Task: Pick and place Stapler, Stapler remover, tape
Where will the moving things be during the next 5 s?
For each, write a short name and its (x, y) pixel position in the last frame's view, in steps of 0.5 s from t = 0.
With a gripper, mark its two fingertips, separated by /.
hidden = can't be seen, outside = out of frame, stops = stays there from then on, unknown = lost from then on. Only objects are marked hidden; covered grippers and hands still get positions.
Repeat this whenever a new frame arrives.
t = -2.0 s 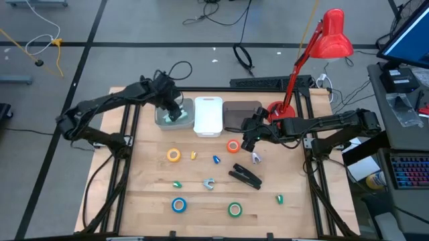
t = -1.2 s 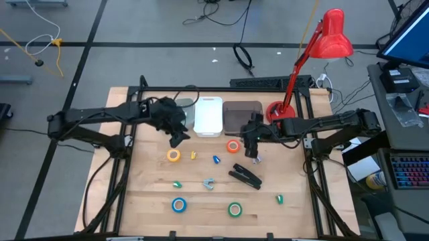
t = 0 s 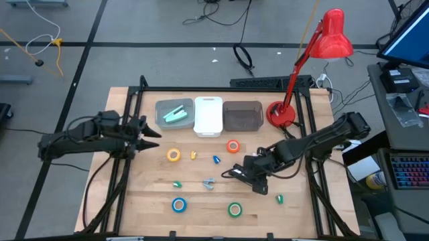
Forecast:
black stapler: (245, 176) (245, 176) (245, 176) (245, 176) (245, 176) (246, 176) (238, 169) (221, 135) (206, 109) (191, 106) (184, 107)
robot's left gripper: (162, 137)/(160, 145) (167, 141)/(164, 150) (168, 145)/(164, 153) (168, 145)/(164, 153) (168, 145)/(164, 153) (167, 146)/(165, 154) (167, 147)/(164, 154) (167, 147)/(163, 154) (168, 143)/(165, 151) (167, 136)/(163, 144) (170, 120)/(170, 128)
robot's right gripper: (253, 182)/(254, 172) (251, 187)/(255, 174) (253, 186)/(257, 173) (253, 189)/(258, 176) (259, 189)/(263, 179) (259, 186)/(261, 179) (253, 183)/(256, 177) (228, 146)/(229, 139) (210, 113)/(212, 105) (193, 112)/(195, 104) (184, 117)/(186, 110)

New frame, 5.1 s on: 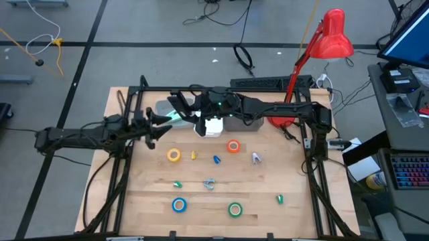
black stapler: (182, 107) (183, 112) (181, 118) (180, 118) (180, 118) (180, 118) (180, 118) (180, 118) (179, 121) (179, 123) (177, 117)
robot's left gripper: (173, 119)/(173, 126) (181, 122)/(182, 129) (182, 123)/(183, 130) (183, 122)/(184, 130) (186, 122)/(187, 130) (186, 121)/(187, 128) (186, 121)/(187, 128) (185, 117)/(188, 127) (188, 117)/(189, 127) (190, 122)/(190, 128) (185, 114)/(187, 119)
robot's right gripper: (183, 118)/(185, 111) (187, 126)/(188, 119) (185, 131)/(186, 125) (182, 133)/(184, 127) (183, 137)/(184, 131) (184, 139)/(185, 133) (185, 140)/(185, 134) (185, 140)/(185, 134) (184, 142)/(184, 136) (185, 142)/(185, 134) (204, 144)/(205, 136)

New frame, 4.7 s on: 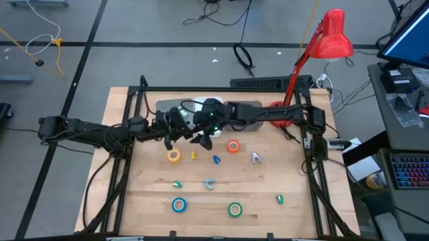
black stapler: (180, 123) (176, 113) (174, 106) (172, 104) (172, 107) stops
robot's left gripper: (190, 122)/(190, 127) (181, 111)/(185, 116) (174, 107)/(177, 114) (171, 102)/(174, 108) (170, 106)/(173, 112) (168, 109)/(171, 115) (167, 105)/(169, 111) (168, 108)/(170, 114) stops
robot's right gripper: (190, 144)/(191, 135) (211, 143)/(212, 136) (215, 142)/(217, 134) stops

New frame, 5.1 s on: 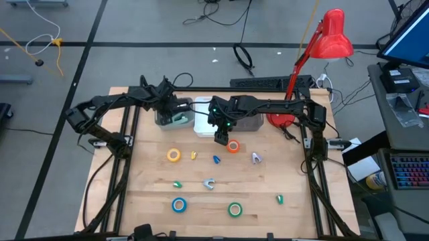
robot's left gripper: (168, 104)/(170, 114) (167, 104)/(169, 111) (166, 102)/(168, 110) (166, 103)/(168, 110) (164, 101)/(168, 112) (167, 95)/(172, 104) (176, 122)/(181, 128) (195, 138)/(200, 145) (197, 139)/(202, 146) (196, 146)/(201, 153) (188, 148)/(196, 152)
robot's right gripper: (215, 141)/(217, 134) (215, 141)/(217, 134) (215, 141)/(217, 134) (215, 141)/(217, 134) (215, 141)/(217, 134) (217, 142)/(218, 134) (226, 143)/(226, 135) (251, 153)/(250, 145) (263, 153)/(261, 146) (266, 150)/(264, 142) (265, 149)/(263, 141)

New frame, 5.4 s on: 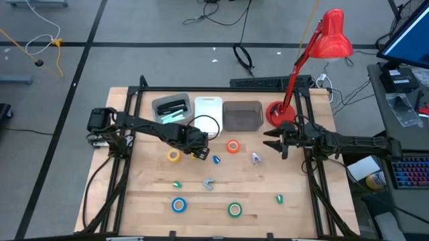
yellow staple remover: (193, 155) (193, 155) (193, 155) (192, 155) hidden hidden hidden (186, 114) (187, 114) stops
robot's left gripper: (191, 149)/(199, 152) (190, 148)/(198, 151) (190, 153)/(197, 156) (191, 154)/(196, 155) (192, 140)/(195, 140) (169, 102)/(172, 104) (180, 103)/(183, 104) (186, 106)/(189, 107) (187, 107)/(191, 108) (187, 106)/(193, 107) (183, 132)/(187, 137)

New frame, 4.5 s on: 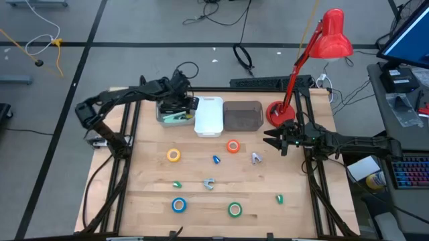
robot's left gripper: (187, 106)/(193, 107) (183, 132)/(187, 137) (182, 161)/(182, 170) (178, 175)/(178, 184) (176, 180)/(175, 189) (176, 178)/(174, 187) (177, 179)/(176, 187) (178, 180)/(178, 183) (185, 166)/(185, 169) (173, 117)/(175, 119) (165, 109)/(167, 111)

